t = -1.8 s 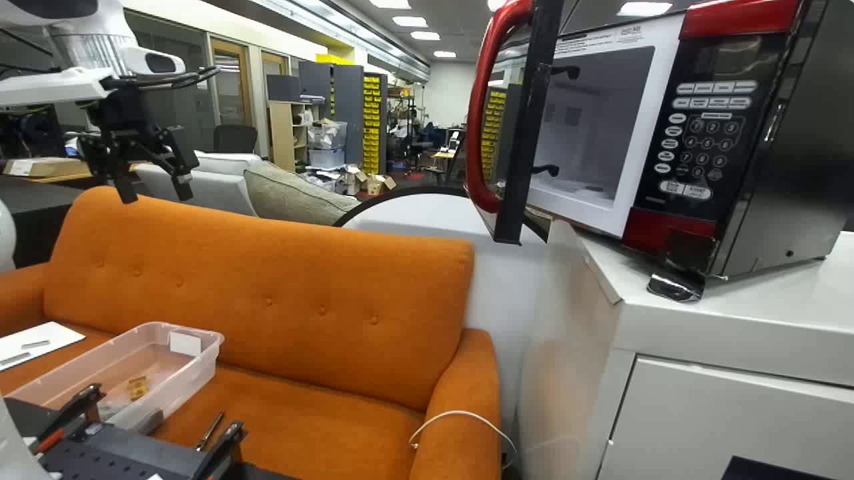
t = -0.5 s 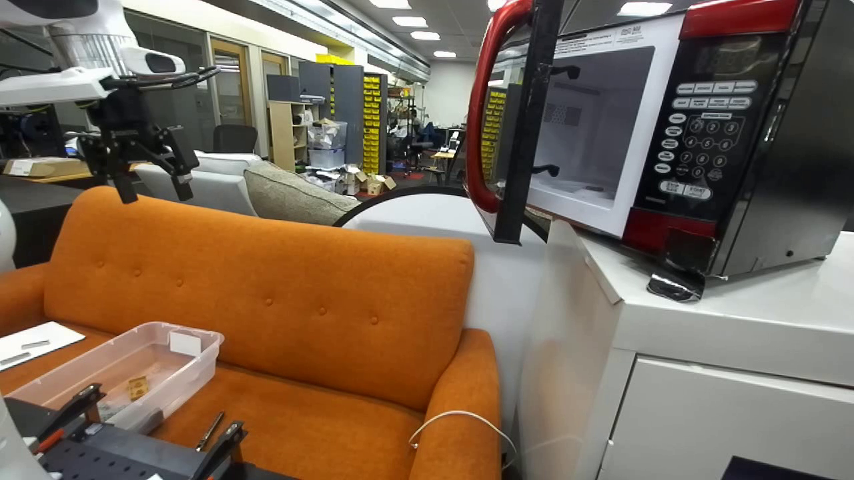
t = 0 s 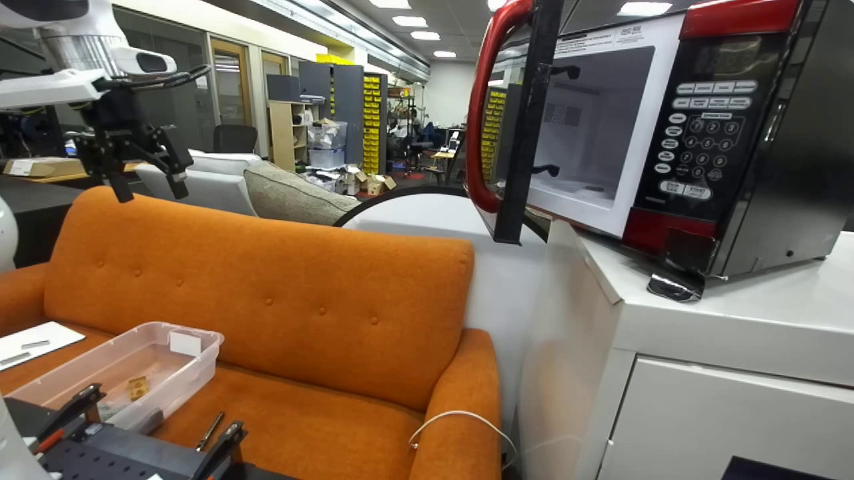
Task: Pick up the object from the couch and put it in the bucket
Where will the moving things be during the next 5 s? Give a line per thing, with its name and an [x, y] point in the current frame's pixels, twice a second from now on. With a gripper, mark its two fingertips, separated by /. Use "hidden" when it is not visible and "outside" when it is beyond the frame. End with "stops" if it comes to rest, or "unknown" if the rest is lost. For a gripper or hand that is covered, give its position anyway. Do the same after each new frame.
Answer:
gripper: [180, 197]/[129, 200] [171, 198]/[122, 201] [171, 197]/[123, 200] [190, 227]/[142, 228] [207, 251]/[160, 253] [206, 261]/[159, 263] [226, 316]/[179, 317] [226, 317]/[180, 318] [229, 319]/[183, 320] [224, 340]/[181, 338] [212, 358]/[169, 354]

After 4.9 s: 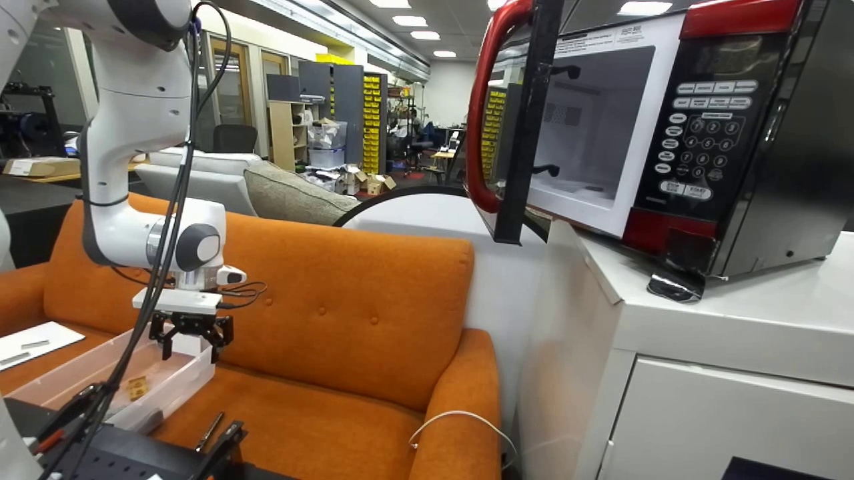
black marker: [209, 431] [209, 431] [209, 431] [209, 431] [209, 431] [209, 431] [209, 431] [210, 431] [210, 432] [217, 425] [230, 396]
gripper: [212, 358]/[169, 355] [212, 360]/[168, 357] [211, 386]/[169, 381] [218, 407]/[178, 402] [219, 411]/[179, 406] [206, 428]/[166, 423] [212, 434]/[172, 432] [218, 440]/[183, 440] [215, 440]/[201, 440] [221, 430]/[213, 429] [248, 379]/[242, 378]

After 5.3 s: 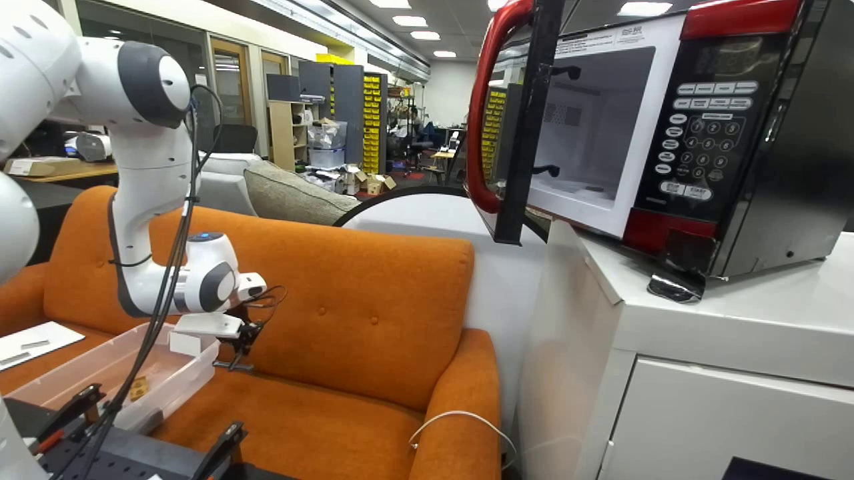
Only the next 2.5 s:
black marker: [233, 367] [140, 344] [123, 395] [115, 411] stops
gripper: [247, 351]/[240, 351] [157, 325]/[149, 325] [123, 353]/[107, 354] [139, 357]/[98, 360] [150, 346]/[104, 350] unknown

